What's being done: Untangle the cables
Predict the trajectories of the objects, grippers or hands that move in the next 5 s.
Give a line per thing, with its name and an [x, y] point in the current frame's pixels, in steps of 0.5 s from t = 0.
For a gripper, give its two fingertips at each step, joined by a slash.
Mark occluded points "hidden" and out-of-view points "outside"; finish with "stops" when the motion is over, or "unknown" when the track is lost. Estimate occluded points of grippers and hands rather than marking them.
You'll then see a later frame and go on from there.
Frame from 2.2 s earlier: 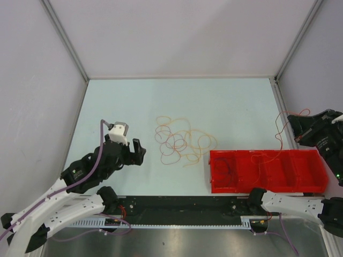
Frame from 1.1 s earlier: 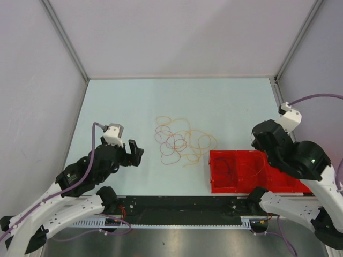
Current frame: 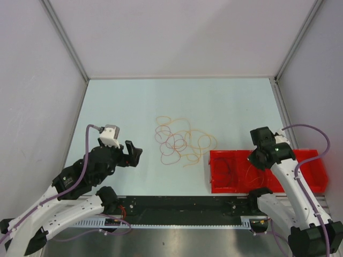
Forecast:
yellow cable: [197, 149] [197, 149] [197, 149] [197, 149] [197, 149] [197, 149] [197, 149] [197, 149] [197, 149] [195, 139] [195, 136]
robot's left gripper: [124, 147]/[142, 149] [126, 146]/[143, 150] [127, 146]/[144, 150] [127, 146]/[144, 150] [131, 147]/[148, 151] [152, 148]/[167, 151] [170, 148]/[183, 149] [175, 149]/[185, 148] [174, 150]/[182, 149] [183, 134]/[183, 134] [190, 107]/[190, 107]
robot's right gripper: [254, 163]/[254, 163] [252, 164]/[252, 164] [249, 161]/[254, 166] [248, 156]/[259, 167] [246, 147]/[257, 157] [227, 141]/[241, 147] [226, 140]/[242, 145] [228, 139]/[245, 144] [231, 139]/[247, 144] [230, 135]/[247, 140] [224, 125]/[236, 121]

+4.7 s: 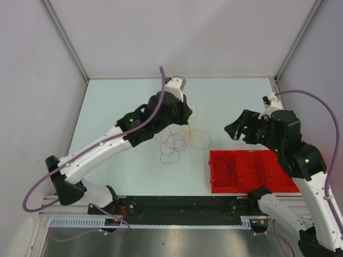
yellow cable: [195, 131] [195, 140] [194, 147] [190, 147] [192, 143] [208, 134] [234, 124] [262, 122] [278, 133] [285, 148] [283, 160]
robot's left gripper: [192, 112]/[192, 112] [188, 110]/[188, 110] [188, 128]/[188, 128] [186, 130]/[186, 130] [182, 123]/[182, 123] [178, 129]/[191, 137] [158, 147]/[176, 156] [138, 156]/[156, 161] [137, 155]/[155, 160] [140, 158]/[157, 165] [140, 159]/[158, 166]
robot's right gripper: [226, 128]/[242, 130] [224, 126]/[235, 120] [207, 144]/[216, 138] [192, 150]/[200, 142] [196, 145]/[196, 145] [223, 109]/[223, 109] [254, 102]/[254, 102] [292, 106]/[292, 106] [323, 116]/[323, 116] [326, 134]/[326, 134] [317, 147]/[317, 147]

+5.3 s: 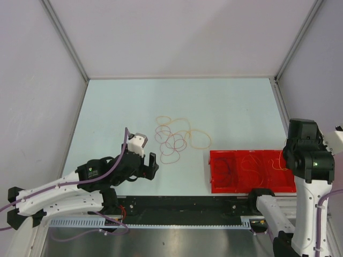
yellow cable: [282, 162] [277, 166] [274, 166] [275, 166] [278, 164] [283, 162] [278, 162] [278, 162] [280, 171] [282, 173] [284, 171]
robot's right gripper: [315, 151]/[315, 151] [298, 164]/[298, 164] [289, 171]/[289, 171] [292, 174]/[292, 174] [302, 164]/[302, 164] [317, 151]/[317, 151] [305, 152]/[305, 152] [303, 153]/[303, 154] [292, 146]/[300, 160] [295, 144]/[305, 162] [298, 173]/[299, 192]

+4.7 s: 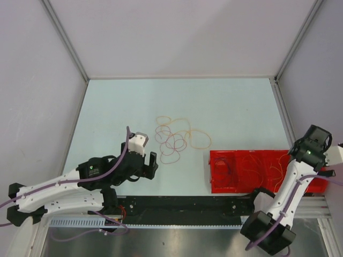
red compartment bin: [269, 171] [269, 171] [269, 171] [269, 171] [268, 172] [268, 173] [267, 174] [267, 174] [264, 171] [257, 164] [253, 157]
dark orange cable: [252, 170] [252, 170] [252, 170] [252, 170] [252, 171] [251, 172] [251, 172] [251, 172] [249, 170] [245, 163] [242, 158]
yellow cable: [282, 172] [284, 171] [284, 172] [284, 174] [283, 175] [282, 175] [282, 176] [285, 178] [281, 174] [273, 164] [269, 155]
dark purple cable: [223, 170] [223, 170] [223, 170] [223, 170] [223, 171] [223, 172] [222, 172] [222, 172] [221, 172] [218, 170] [217, 168]
robot's left gripper: [139, 159]/[157, 165] [136, 157]/[154, 165] [142, 159]/[159, 167] [171, 158]/[186, 169] [152, 158]/[168, 168] [147, 158]/[163, 168] [146, 157]/[162, 166] [145, 156]/[161, 166] [142, 155]/[158, 164] [142, 155]/[159, 164] [153, 158]/[169, 167]
robot's right gripper: [304, 153]/[310, 174] [302, 173]/[301, 192] [298, 150]/[303, 166] [287, 132]/[300, 148] [269, 149]/[271, 152] [269, 154]/[269, 154] [262, 149]/[262, 149] [272, 153]/[272, 153] [266, 158]/[266, 158] [261, 147]/[261, 147] [261, 131]/[264, 135]

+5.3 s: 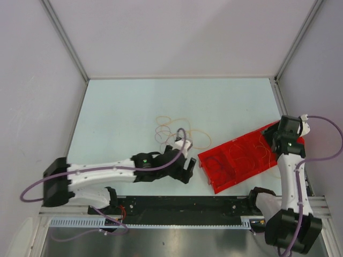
red compartment bin: [252, 156] [253, 156] [255, 154] [256, 150] [257, 147] stops
dark orange cable: [242, 157] [242, 157] [243, 154] [243, 150] [243, 147] stops
yellow cable: [269, 154] [269, 153] [271, 152] [272, 150] [272, 148] [272, 148] [272, 148] [272, 148] [273, 147] [275, 146] [276, 146]
dark purple cable: [217, 168] [217, 167] [218, 163] [217, 156] [217, 151] stops
robot's left gripper: [176, 165]/[192, 174] [198, 162]/[215, 168] [198, 159]/[210, 162] [200, 143]/[207, 145] [200, 127]/[213, 131] [191, 122]/[210, 128] [168, 136]/[187, 142] [155, 141]/[175, 146] [151, 143]/[170, 148] [148, 142]/[168, 148] [144, 142]/[163, 147]
robot's right gripper: [264, 132]/[269, 140] [259, 133]/[266, 142] [258, 131]/[266, 139] [257, 131]/[265, 140] [260, 131]/[272, 144] [287, 151]/[293, 171] [294, 164]/[296, 181] [291, 166]/[293, 175] [289, 167]/[292, 176] [290, 171]/[290, 171] [291, 166]/[291, 166]

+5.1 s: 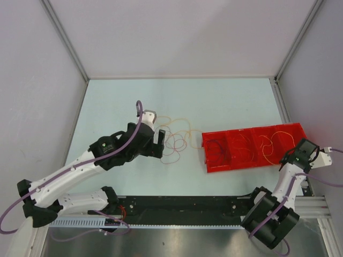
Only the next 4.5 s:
yellow cable: [275, 146] [271, 140] [271, 140] [272, 138] [274, 137] [274, 138] [271, 138] [267, 139] [266, 141] [263, 140]
robot's left gripper: [143, 142]/[163, 146] [135, 141]/[155, 145] [129, 143]/[149, 147] [125, 147]/[145, 150] stops
robot's right gripper: [291, 164]/[291, 164] [283, 143]/[283, 143] [286, 140]/[286, 140] [276, 137]/[276, 137] [293, 139]/[293, 139] [283, 140]/[283, 140] [272, 139]/[272, 139] [264, 140]/[264, 140] [268, 146]/[268, 146] [263, 143]/[270, 148]

